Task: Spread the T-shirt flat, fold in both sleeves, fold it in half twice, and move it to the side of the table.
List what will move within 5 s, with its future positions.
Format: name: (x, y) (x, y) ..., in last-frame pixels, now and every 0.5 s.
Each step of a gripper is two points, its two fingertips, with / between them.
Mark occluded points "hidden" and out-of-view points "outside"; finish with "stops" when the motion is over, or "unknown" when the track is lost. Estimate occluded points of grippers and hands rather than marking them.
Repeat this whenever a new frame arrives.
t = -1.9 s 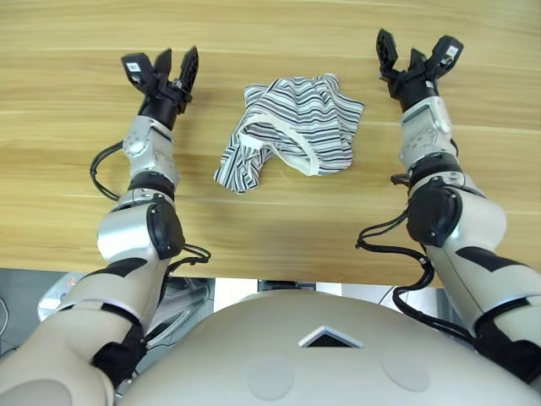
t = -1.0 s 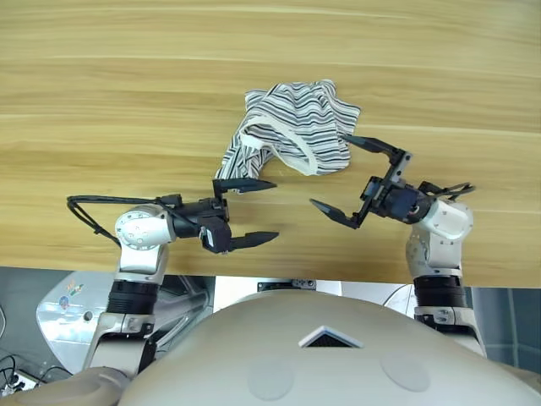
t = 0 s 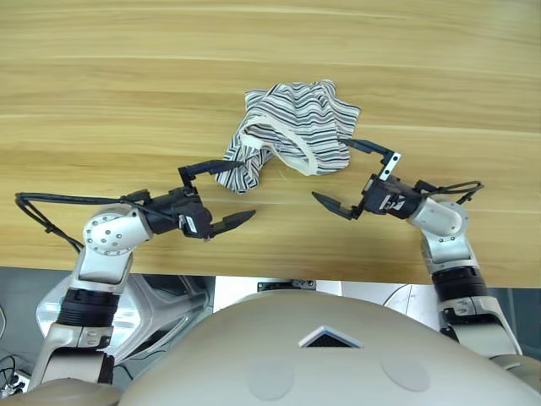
black and white striped T-shirt: (293, 131) (293, 131) (293, 131) (293, 131) (294, 130) (294, 130) (295, 131) (295, 132) (295, 132) (297, 130) (315, 82)
left gripper: (245, 163)/(256, 211) (243, 150)/(262, 193) (243, 152)/(266, 185) (245, 169)/(260, 190) (242, 174)/(250, 188) (242, 177)/(243, 186) (252, 175)/(255, 188) (263, 173)/(267, 189) (265, 167)/(270, 181) (265, 164)/(264, 171) outside
right gripper: (336, 140)/(311, 192) (335, 141)/(310, 193) (333, 144)/(310, 190) (335, 147)/(319, 181) (343, 148)/(337, 168) (351, 148)/(353, 156) (356, 142)/(358, 150) (361, 136)/(363, 145) (358, 139)/(361, 147) (358, 140)/(359, 148) (463, 60)/(462, 70)

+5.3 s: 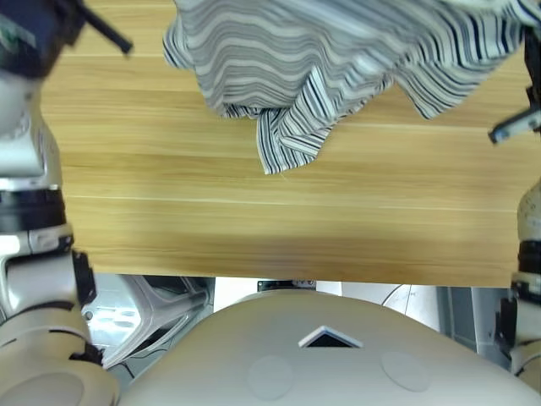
black and white striped T-shirt: (325, 52) (318, 219) (316, 169) (313, 120) (302, 124) (274, 185) hidden (309, 118) (308, 144) (306, 160) (306, 162)
left gripper: outside (189, 165)/(186, 175) (216, 161)/(213, 169) (243, 156)/(240, 163) (224, 146)/(220, 154) (209, 128)/(205, 136) outside (260, 175)/(255, 181) (245, 210)/(242, 215) (238, 220)/(233, 232) (234, 206)/(230, 219)
right gripper: (526, 13)/(524, 24) (496, 113)/(499, 135) (459, 107)/(463, 124) (422, 101)/(428, 112) (378, 166)/(385, 174) (391, 157)/(396, 164) outside (382, 124)/(389, 131) (363, 209)/(369, 215) (357, 240)/(361, 250) (370, 225)/(373, 236)

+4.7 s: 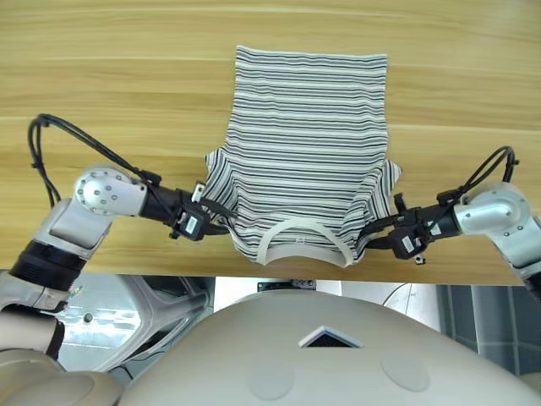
black and white striped T-shirt: (306, 162) (306, 162) (306, 162) (306, 160) (308, 151) stops
left gripper: (238, 216)/(232, 231) (231, 200)/(229, 211) (232, 205)/(231, 210) (230, 199)/(229, 202) (225, 190)/(224, 193) (224, 182)/(223, 184) (224, 179)/(223, 182) (225, 179)/(224, 182) (226, 186)/(225, 195) (191, 151)/(191, 174) (189, 168)/(185, 191)
right gripper: (359, 232)/(363, 245) (378, 221)/(380, 229) (375, 218)/(377, 223) (372, 218)/(374, 221) (391, 203)/(392, 205) (405, 204)/(406, 206) (393, 195)/(394, 198) (406, 187)/(408, 189) (402, 184)/(404, 186) (401, 181)/(402, 183) (398, 179)/(400, 181)

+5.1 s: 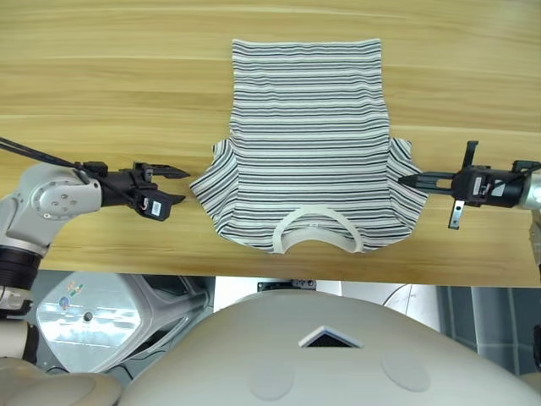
black and white striped T-shirt: (309, 150) (309, 150) (310, 150) (310, 150) (313, 149) (316, 148) (318, 147) (318, 147) (319, 147) (320, 147) (322, 151)
left gripper: (191, 175)/(186, 197) (196, 185)/(194, 190) (202, 184)/(199, 189) (204, 175)/(202, 180) (221, 169)/(219, 174) (251, 170)/(249, 175) (273, 176)/(270, 180) (280, 179)/(278, 183) (285, 181)/(283, 185) (293, 179)/(292, 185) (299, 162)/(297, 183)
right gripper: (397, 179)/(399, 181) (392, 174)/(394, 177) (390, 175)/(392, 178) (389, 175)/(390, 178) (381, 173)/(383, 176) (377, 172)/(379, 174) (374, 172)/(376, 174) (373, 171)/(375, 173) (373, 170)/(375, 172) (372, 169)/(374, 172) (412, 129)/(413, 132)

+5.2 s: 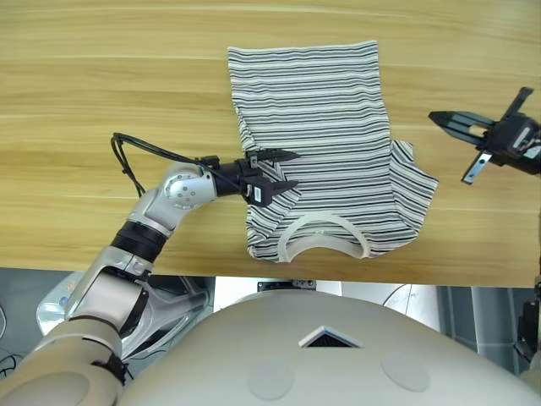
black and white striped T-shirt: (322, 152) (322, 152) (322, 152) (322, 152) (322, 152) (322, 152) (322, 152) (320, 152) (318, 151) (313, 149) (311, 148)
left gripper: (301, 156)/(299, 183) (287, 134)/(287, 163) (285, 133)/(286, 161) (286, 134)/(287, 161) (288, 137)/(288, 164) (288, 136)/(288, 164) (288, 137)/(288, 164) (289, 138)/(289, 165) (290, 140)/(290, 167) stops
right gripper: (429, 113)/(429, 117) (469, 159)/(457, 177) (447, 172)/(437, 189) (441, 174)/(432, 190) (447, 168)/(436, 184) (438, 175)/(432, 187) (427, 186)/(427, 191) (414, 186)/(415, 192) (396, 171)/(398, 177) (359, 173)/(361, 180) (335, 176)/(337, 185)

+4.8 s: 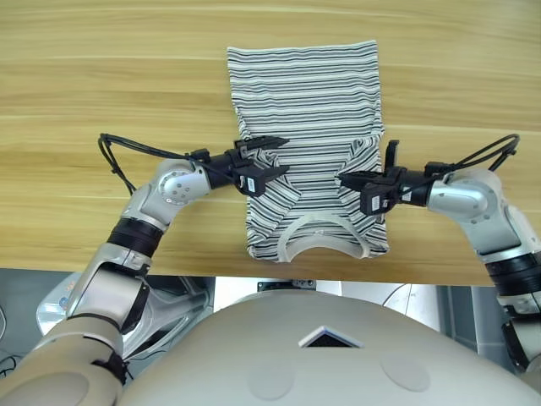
left gripper: (290, 140)/(290, 167) (293, 147)/(292, 174) (267, 140)/(265, 189) (264, 171)/(259, 216) (260, 202)/(253, 242) (262, 215)/(253, 251) (263, 226)/(254, 248) (261, 235)/(254, 245) (254, 215)/(247, 224) (244, 180)/(237, 190) (234, 144)/(227, 156)
right gripper: (337, 175)/(340, 182) (332, 178)/(333, 189) (399, 117)/(382, 160) (391, 153)/(380, 199) (383, 189)/(377, 238) (373, 214)/(373, 255) (368, 229)/(373, 249) (367, 236)/(373, 246) (373, 228)/(379, 238) (385, 211)/(390, 223) (396, 194)/(401, 207)

